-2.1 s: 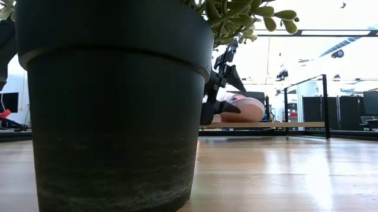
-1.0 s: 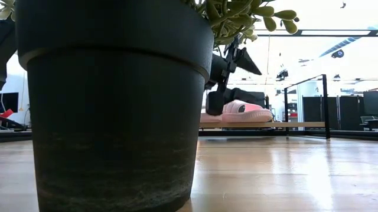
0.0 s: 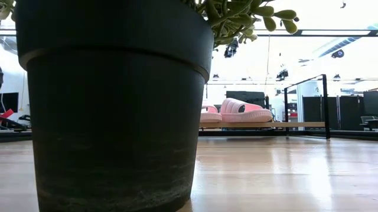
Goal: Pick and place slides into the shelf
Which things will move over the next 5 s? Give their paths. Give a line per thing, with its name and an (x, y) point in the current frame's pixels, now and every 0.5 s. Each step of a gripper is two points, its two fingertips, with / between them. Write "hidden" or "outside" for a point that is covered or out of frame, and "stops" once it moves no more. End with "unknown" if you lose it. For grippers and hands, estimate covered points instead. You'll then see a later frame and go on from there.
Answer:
robot's left gripper: (228, 5)/outside outside outside outside outside outside outside outside stops
robot's right gripper: outside (277, 35)/(277, 35) (272, 64)/(272, 64) (270, 88)/(270, 88) (261, 97)/(261, 97) (246, 101)/(246, 101) (231, 93)/(231, 93) (249, 91)/(249, 91) (263, 102)/(263, 102) (255, 103)/(255, 103) (241, 99)/(241, 99)

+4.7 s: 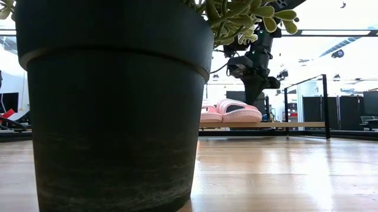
robot's left gripper: outside outside outside (139, 15)/(139, 15) (121, 40)/(121, 40) (110, 68)/(110, 68) (106, 85)/(106, 85) (108, 92)/(115, 85) (104, 105)/(115, 96) (115, 112)/(125, 102) (120, 110)/(127, 103)
robot's right gripper: (249, 102)/(249, 102) (238, 96)/(238, 96) (232, 61)/(232, 61) (224, 15)/(224, 15) outside outside outside outside outside outside outside

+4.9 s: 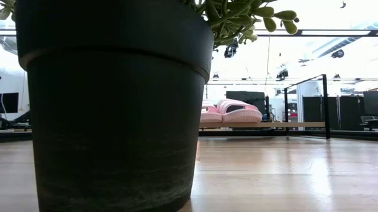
robot's left gripper: (119, 110)/(128, 102) (124, 105)/(124, 105) (128, 90)/(128, 90) (132, 60)/(132, 60) (139, 19)/(139, 19) (149, 6)/(149, 6) outside outside outside outside outside
robot's right gripper: outside outside outside outside outside outside outside outside outside/(226, 1) outside/(225, 3) outside

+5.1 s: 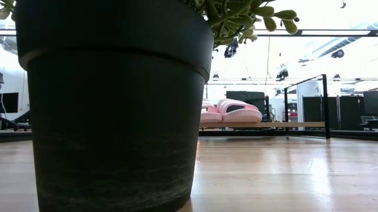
light grey slide sandal: hidden hidden hidden hidden (253, 9) (264, 24) (275, 37) (285, 52) (290, 51) (286, 37) (280, 20)
robot's left gripper: outside outside outside outside outside outside outside outside outside outside (200, 0)/outside
robot's right gripper: outside outside outside outside (264, 1)/(265, 3) (273, 26)/(274, 28) (280, 40)/(281, 42) (290, 54)/(291, 56) (295, 54)/(296, 55) (294, 48)/(295, 50) (305, 25)/(306, 27)

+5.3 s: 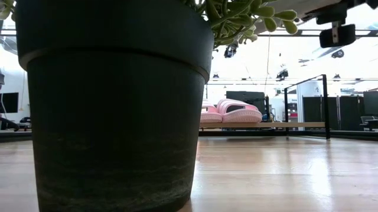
robot's left gripper: (204, 18)/outside (206, 15)/outside (212, 10)/outside (221, 7)/outside outside outside (225, 5)/(225, 2) (216, 12)/(217, 10) outside outside outside
robot's right gripper: (307, 9)/(307, 11) outside outside outside outside outside outside outside outside outside outside

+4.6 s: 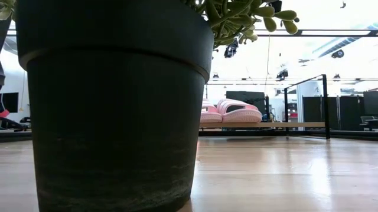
light grey slide sandal: hidden hidden hidden hidden hidden hidden hidden hidden (274, 6) (278, 22) (268, 40)
robot's right gripper: outside outside outside outside outside outside outside outside (293, 1)/(294, 4) (299, 19)/(300, 22) (282, 38)/(283, 40)

